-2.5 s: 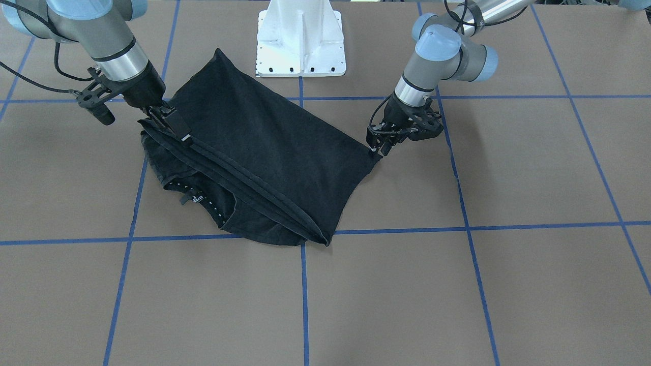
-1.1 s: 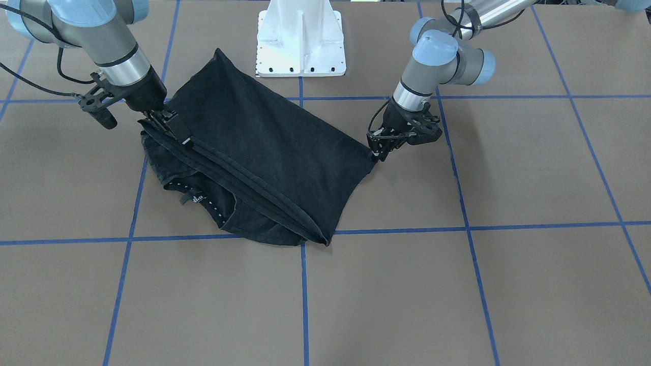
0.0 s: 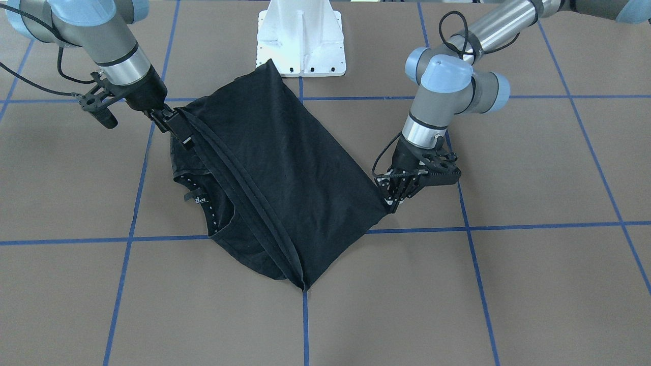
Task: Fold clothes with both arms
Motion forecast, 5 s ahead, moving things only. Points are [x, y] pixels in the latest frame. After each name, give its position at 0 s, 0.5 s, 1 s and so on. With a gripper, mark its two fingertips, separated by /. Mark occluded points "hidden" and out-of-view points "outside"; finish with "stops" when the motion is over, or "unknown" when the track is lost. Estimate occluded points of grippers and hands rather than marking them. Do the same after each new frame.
black T-shirt: [273, 174] [288, 211] [299, 237] stops
robot's left gripper: [392, 235]/[390, 235] [380, 316]/[379, 316] [379, 335]/[373, 336] [418, 303]/[395, 304] [446, 250]/[426, 248] [473, 212]/[452, 210] [477, 208]/[456, 206] stops
robot's right gripper: [191, 148]/[169, 132] [197, 150]/[175, 135] [220, 157]/[196, 142] [254, 149]/[227, 137] [268, 129]/[235, 130] [269, 127]/[245, 135] [264, 134]/[253, 140] [264, 134]/[256, 138] [264, 133]/[257, 137] [258, 137]/[258, 137] [244, 134]/[244, 134]

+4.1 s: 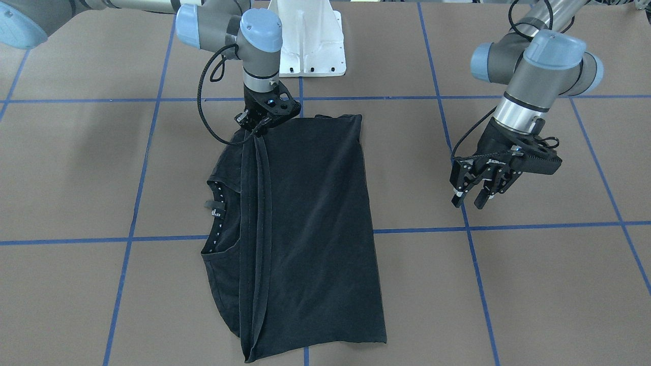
black T-shirt: [299, 237] [299, 237] [299, 237] [293, 229] [290, 225] stops
robot's right gripper: [263, 133]/[257, 137] [257, 138]/[257, 138] [241, 131]/[241, 131] [234, 122]/[234, 122] [239, 123]/[226, 125] [251, 127]/[220, 120] [248, 134]/[228, 123] [242, 136]/[227, 125] [241, 135]/[227, 123] stops

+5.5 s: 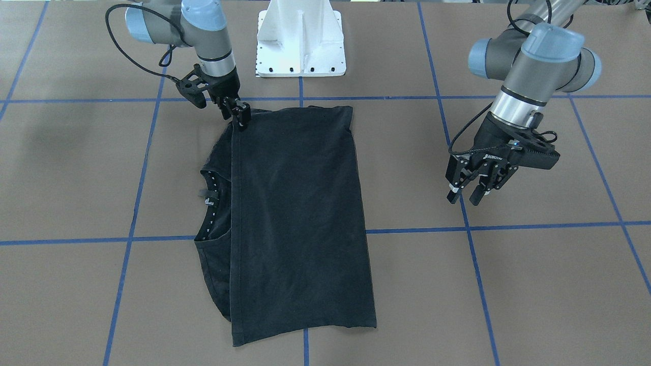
black T-shirt: [290, 225] [290, 225] [289, 223] [287, 221] [287, 220] [286, 218] [286, 218] [286, 218] [286, 214] [286, 210] [286, 206]
robot's left gripper: [471, 204]/[450, 202] [471, 203]/[450, 201] [471, 203]/[450, 201] [447, 188]/[428, 188] [386, 145]/[373, 147] [357, 117]/[346, 121] [350, 108]/[339, 112] [349, 107]/[339, 111] [343, 108]/[340, 109] [340, 103]/[340, 103] [347, 89]/[346, 89]
robot's right gripper: [243, 131]/[229, 120] [239, 129]/[232, 124] [237, 126]/[236, 126] [233, 119]/[233, 119] [229, 114]/[229, 114] [229, 113]/[228, 113] [229, 113]/[229, 113] [229, 113]/[228, 113] [229, 114]/[229, 113] [229, 114]/[228, 113] [226, 107]/[226, 107]

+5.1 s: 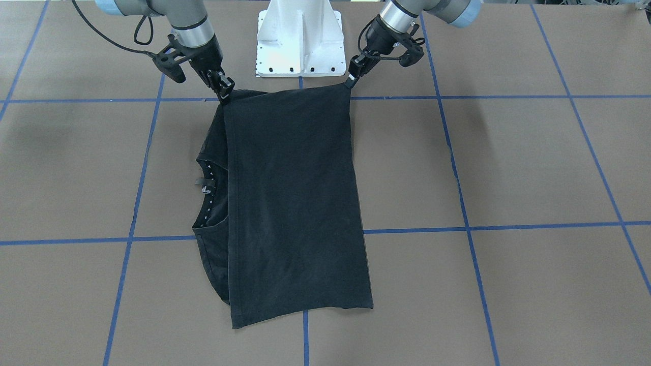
black T-shirt: [286, 205] [282, 200] [279, 196] [281, 216] [281, 231] [280, 236] [278, 240] stops
robot's left gripper: [347, 88]/[346, 88] [342, 78]/[341, 78] [343, 106]/[343, 106] [360, 166]/[360, 166] [371, 213]/[371, 213] [371, 250]/[370, 250] [399, 303]/[386, 310] [429, 283]/[401, 293] [491, 241]/[457, 234] [601, 187]/[558, 174] outside/[638, 122]
robot's right gripper: [226, 105]/[226, 104] [222, 86]/[222, 86] [220, 115]/[220, 115] [214, 171]/[214, 171] [214, 214]/[214, 214] [214, 256]/[213, 256] [207, 304]/[193, 294] [185, 317]/[149, 297] [85, 273]/[40, 265] outside outside

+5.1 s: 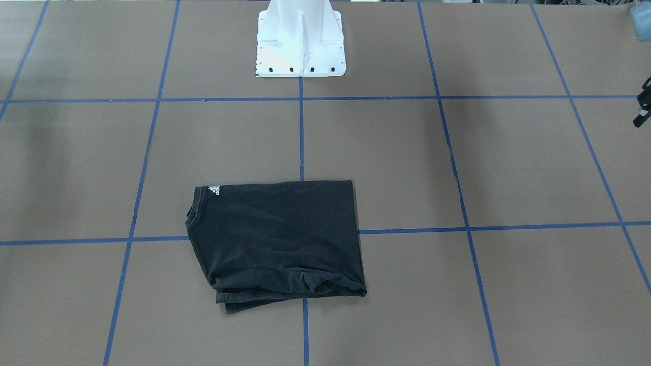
robot's left gripper: outside/[641, 117] outside/[643, 100] stops

